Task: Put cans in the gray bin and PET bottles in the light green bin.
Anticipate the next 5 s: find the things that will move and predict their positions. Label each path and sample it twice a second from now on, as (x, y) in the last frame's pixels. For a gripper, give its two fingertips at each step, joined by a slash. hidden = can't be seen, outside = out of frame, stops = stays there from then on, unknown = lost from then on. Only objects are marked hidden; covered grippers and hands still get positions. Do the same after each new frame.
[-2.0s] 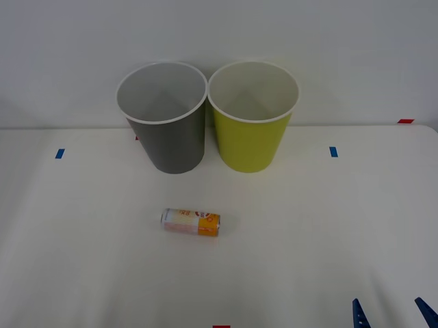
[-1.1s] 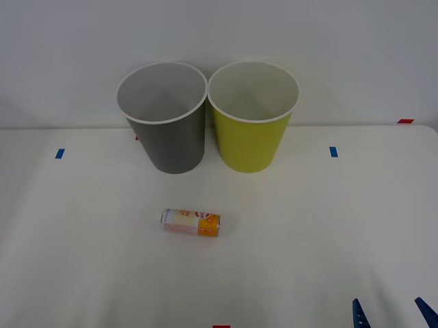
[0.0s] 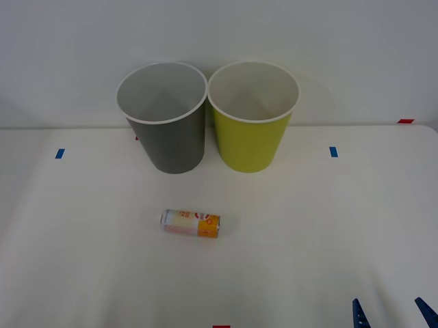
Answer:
robot's left gripper: outside outside (52, 327)/outside (61, 301)/(2, 289) (65, 272)/(8, 259) (73, 247)/(19, 231) (81, 246)/(30, 225) (86, 235)/(41, 206) (99, 229)/(69, 186) (122, 230)/(111, 179) (136, 245)/(137, 192)

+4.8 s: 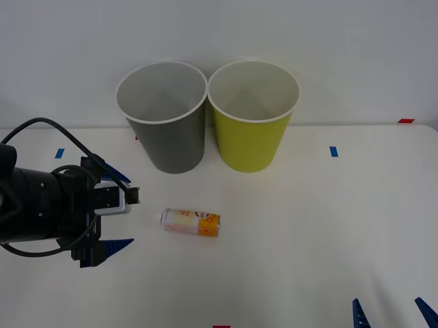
robot's left gripper: (131, 239)/(130, 186) (141, 247)/(143, 194) (156, 239)/(168, 190) (174, 240)/(190, 195) (181, 242)/(196, 197) (188, 245)/(203, 203) (187, 245)/(202, 203) (185, 247)/(200, 206) (187, 250)/(202, 209) (187, 248)/(201, 208) (191, 247)/(203, 208)

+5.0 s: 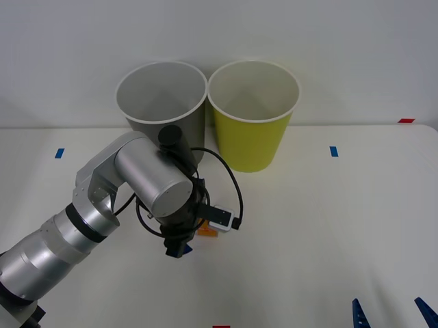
orange and white can: (191, 223) (191, 223) (191, 223) (191, 223) (186, 224) (179, 215) (164, 198) (145, 170) (118, 126) (92, 81) (79, 44)
robot's left gripper: (191, 247)/(203, 208) (193, 248)/(205, 210) (195, 243)/(204, 214) (201, 230)/(201, 230) (199, 232)/(199, 232) (187, 214)/(187, 214) (182, 202)/(182, 202) (159, 171)/(159, 170) (136, 116)/(136, 116) (107, 79)/(107, 79) (89, 21)/(89, 21)

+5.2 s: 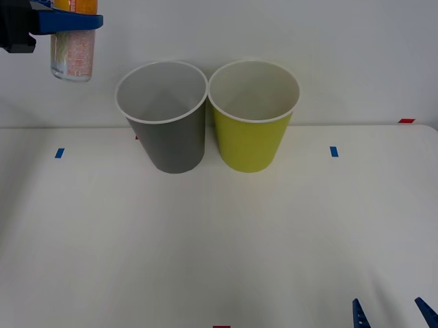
orange and white can: (74, 29) (95, 20) (127, 20) (151, 27) (159, 29) (161, 36) (168, 70) hidden hidden hidden hidden
robot's left gripper: (94, 19)/(93, 19) (111, 11)/(111, 10) (141, 10)/(141, 10) (163, 15)/(163, 15) (170, 20)/(170, 20) (167, 19)/(167, 18) (185, 19)/(148, 12) (186, 23)/(149, 17) (145, 32)/(106, 21) (114, 85)/(73, 70) (108, 127)/(71, 116)

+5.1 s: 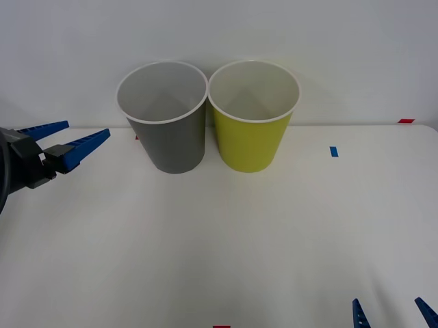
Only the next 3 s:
robot's left gripper: (105, 134)/(68, 125) (105, 156)/(60, 149) (103, 196)/(54, 188) (93, 242)/(41, 230) (73, 288)/(16, 281) (71, 305)/(12, 301) (71, 305)/(12, 301)

